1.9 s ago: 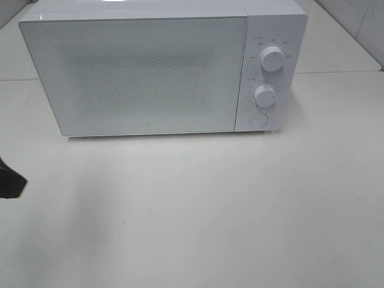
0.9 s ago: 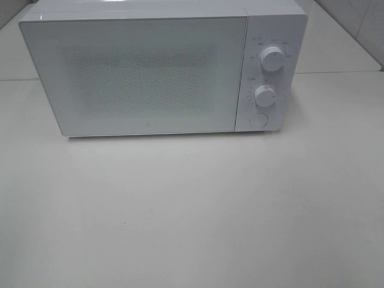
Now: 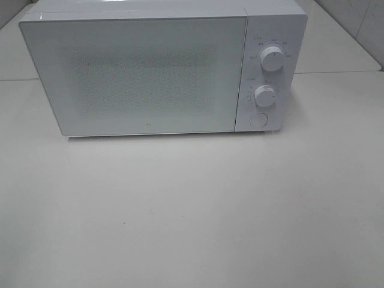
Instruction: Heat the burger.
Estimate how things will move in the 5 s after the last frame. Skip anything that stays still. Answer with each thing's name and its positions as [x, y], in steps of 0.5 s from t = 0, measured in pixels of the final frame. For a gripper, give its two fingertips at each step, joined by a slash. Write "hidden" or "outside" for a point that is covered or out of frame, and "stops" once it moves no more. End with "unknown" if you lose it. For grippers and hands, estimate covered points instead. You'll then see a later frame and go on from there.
right gripper: outside outside outside outside [263, 81]/[292, 81] [260, 91]/[289, 91] [257, 104]/[287, 104] [251, 94]/[282, 94] [249, 86]/[280, 86] [250, 88]/[280, 88] [252, 92]/[281, 92]

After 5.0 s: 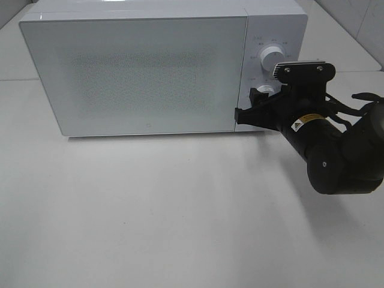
right gripper: [252, 92]/[281, 92] [253, 95]/[279, 95] [254, 96]/[276, 97] [256, 93]/[274, 100] [262, 87]/[267, 106] [267, 82]/[265, 110] [261, 92]/[269, 119] [251, 109]/[273, 124] [246, 107]/[271, 117] [271, 120]/[284, 146] [345, 132]/[366, 139]

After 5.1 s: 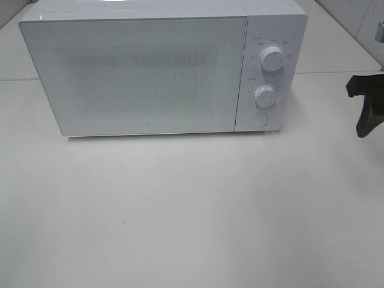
right gripper: [360, 134]/[383, 138] outside outside outside outside outside outside outside outside outside [316, 84]/[323, 84]

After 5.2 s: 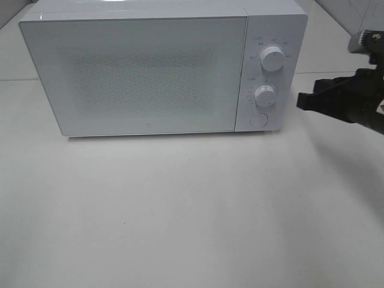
white microwave door: [140, 77] [140, 77] [140, 77] [140, 77] [140, 77] [140, 77] [141, 80] [126, 106] [98, 130] [85, 138] [83, 140]
right gripper: [316, 84]/[323, 84] [281, 114]/[287, 114] [267, 124]/[272, 126] [274, 115]/[277, 119] [265, 117]/[268, 120] [257, 118]/[260, 122] [252, 119]/[255, 123] [251, 119]/[254, 123] [263, 122]/[266, 125] [259, 125]/[263, 127] [267, 135]/[272, 135]

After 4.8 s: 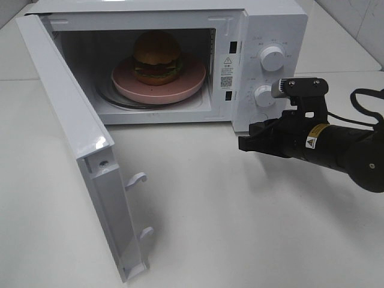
right gripper: [251, 127]/[256, 127] [286, 144]/[290, 144] [274, 158]/[289, 155] [242, 145]/[265, 150] [192, 116]/[213, 127] [156, 115]/[171, 107] [147, 106]/[160, 89] [148, 105]/[157, 84] [152, 109]/[158, 84] [151, 110]/[157, 85] [149, 109]/[156, 87]

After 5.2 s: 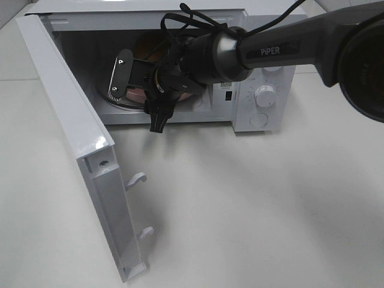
burger: [157, 58] [157, 58] [159, 58] [161, 60] [158, 65] [153, 65] [154, 69] [178, 85] [220, 108] [268, 132] [310, 162]
pink plate: [158, 79] [158, 79] [160, 79] [161, 81] [162, 86] [160, 85] [165, 87] [191, 103] [235, 128] [284, 155] [323, 190]
right gripper: [148, 108]/[155, 88] [147, 104]/[153, 92] [150, 101]/[153, 95] [154, 102]/[155, 97] [160, 107]/[161, 102] [168, 108]/[168, 103] [185, 111]/[184, 106] [220, 127]/[218, 121] [268, 153]/[266, 147] [320, 181]/[318, 175] [349, 216]/[349, 209]

